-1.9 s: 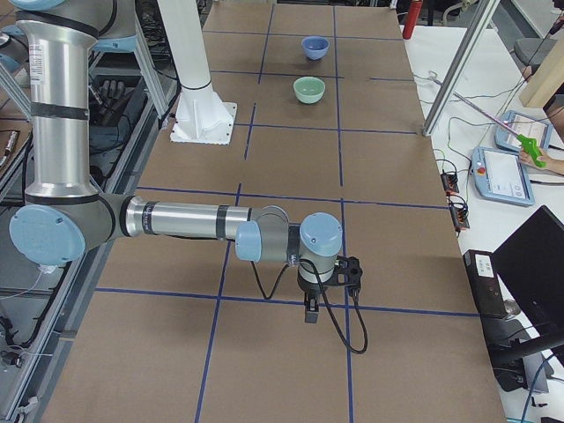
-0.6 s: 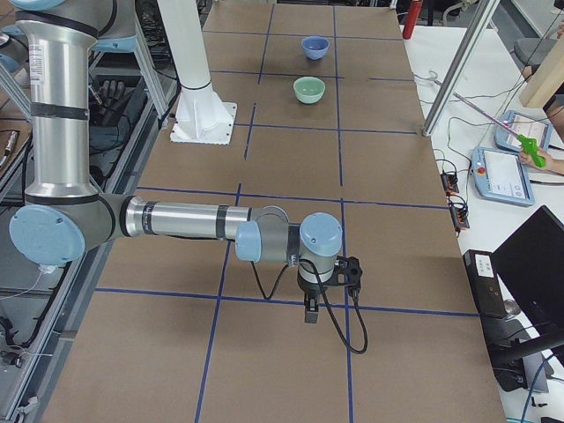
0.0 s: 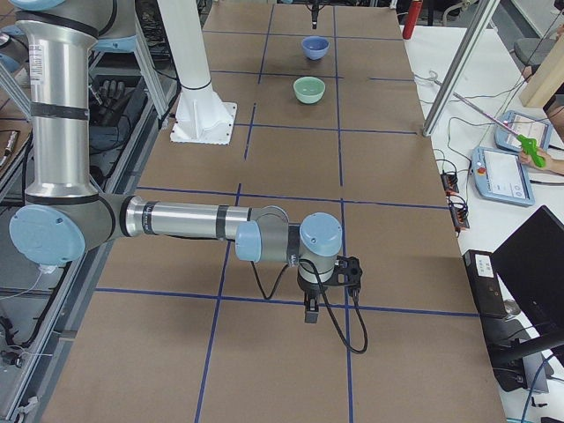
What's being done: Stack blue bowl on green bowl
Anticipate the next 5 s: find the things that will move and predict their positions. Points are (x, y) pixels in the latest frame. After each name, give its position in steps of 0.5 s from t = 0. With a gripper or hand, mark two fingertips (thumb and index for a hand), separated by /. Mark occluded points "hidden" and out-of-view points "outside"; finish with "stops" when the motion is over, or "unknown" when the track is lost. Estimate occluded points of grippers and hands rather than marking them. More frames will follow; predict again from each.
blue bowl: (315, 48) (315, 48) (315, 48) (314, 45) (313, 32) (311, 19) (308, 24) (305, 34) (306, 57) (307, 75) (307, 80)
left gripper: (315, 29)/(315, 26) (313, 38)/(313, 34) (311, 46)/(311, 42) (311, 42)/(311, 40) (312, 29)/(312, 27) (312, 16)/(312, 14) (308, 20)/(308, 18) (302, 31)/(302, 29) (302, 53)/(302, 51) (303, 70)/(303, 68) (303, 75)/(303, 73)

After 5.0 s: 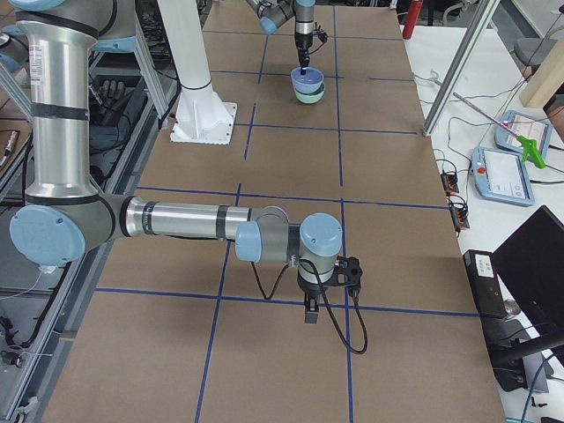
left gripper: (303, 75)/(303, 73) (305, 74)/(305, 72) (306, 74)/(306, 72) (308, 73)/(308, 70) (313, 68)/(313, 63) (328, 47)/(328, 42) outside outside outside outside outside
human hand: outside outside outside outside outside (549, 141)/(544, 146) (542, 144)/(533, 149) (535, 147)/(522, 153) stops

